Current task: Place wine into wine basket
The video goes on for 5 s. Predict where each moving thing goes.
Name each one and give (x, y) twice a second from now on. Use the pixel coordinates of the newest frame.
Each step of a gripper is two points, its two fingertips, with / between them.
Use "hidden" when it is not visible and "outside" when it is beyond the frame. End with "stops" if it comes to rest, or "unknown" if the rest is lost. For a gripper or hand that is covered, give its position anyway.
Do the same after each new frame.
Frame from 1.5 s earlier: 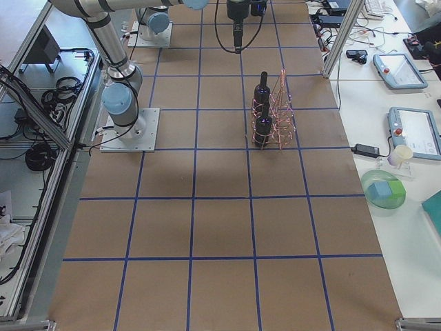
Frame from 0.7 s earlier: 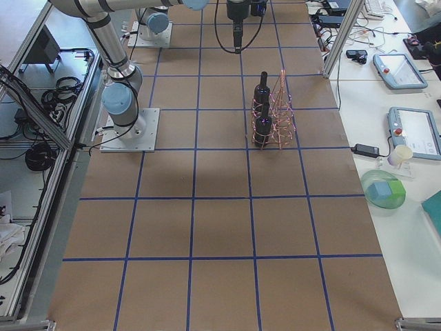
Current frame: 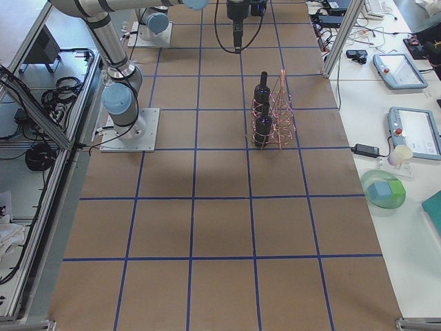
dark wine bottle: hidden hidden hidden hidden hidden hidden (243, 24) (235, 32) (229, 38) (227, 41) (226, 44)
robot's left gripper: outside outside outside outside outside outside (243, 3)/(243, 5) (235, 14)/(235, 17) (231, 21)/(231, 24) (231, 25)/(231, 28) (229, 27)/(229, 30)

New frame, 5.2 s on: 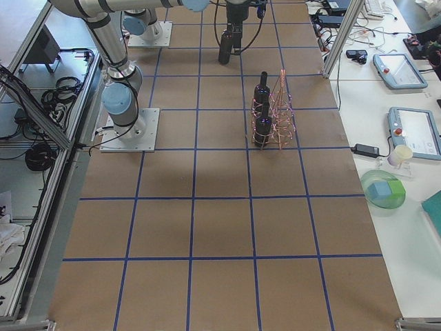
robot's left gripper: (229, 28)/(229, 31) (229, 28)/(228, 31) (229, 19)/(229, 27) outside outside outside outside outside stops
robot's right gripper: (238, 41)/(238, 55) (238, 41)/(238, 55) (239, 44)/(238, 57) (239, 44)/(238, 57) (237, 30)/(236, 42) (234, 14)/(231, 25) (227, 10)/(223, 20) (222, 17)/(221, 26) (221, 21)/(221, 30) (223, 23)/(224, 30) (224, 24)/(225, 29)

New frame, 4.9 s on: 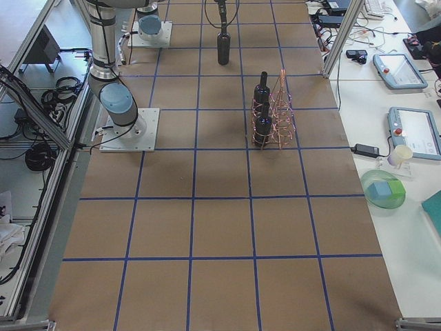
dark wine bottle: (223, 45) (225, 45) (226, 44) (232, 52) (238, 64) (244, 80) (253, 90) (265, 92) (269, 94) (269, 95) (267, 99)
robot's right gripper: (224, 24)/(225, 29) (225, 25)/(225, 29) (228, 24)/(228, 27) (235, 28)/(235, 32) (242, 45)/(243, 49) (248, 63)/(250, 68) (267, 62)/(268, 66) (274, 65)/(276, 70) (274, 68)/(276, 73) (274, 70)/(276, 75) (271, 74)/(274, 79)

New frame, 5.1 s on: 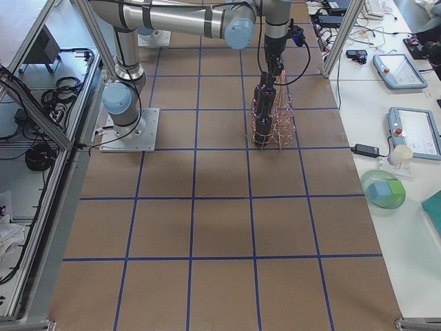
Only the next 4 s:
dark wine bottle: (267, 99) (266, 104) (265, 108) (264, 110) stops
robot's right gripper: (271, 75)/(273, 80) (270, 82)/(273, 87) (271, 86)/(273, 91) (270, 86)/(273, 93) (269, 76)/(276, 89) (260, 57)/(266, 70) (247, 40)/(250, 53) (239, 41)/(241, 53) (234, 40)/(235, 52)

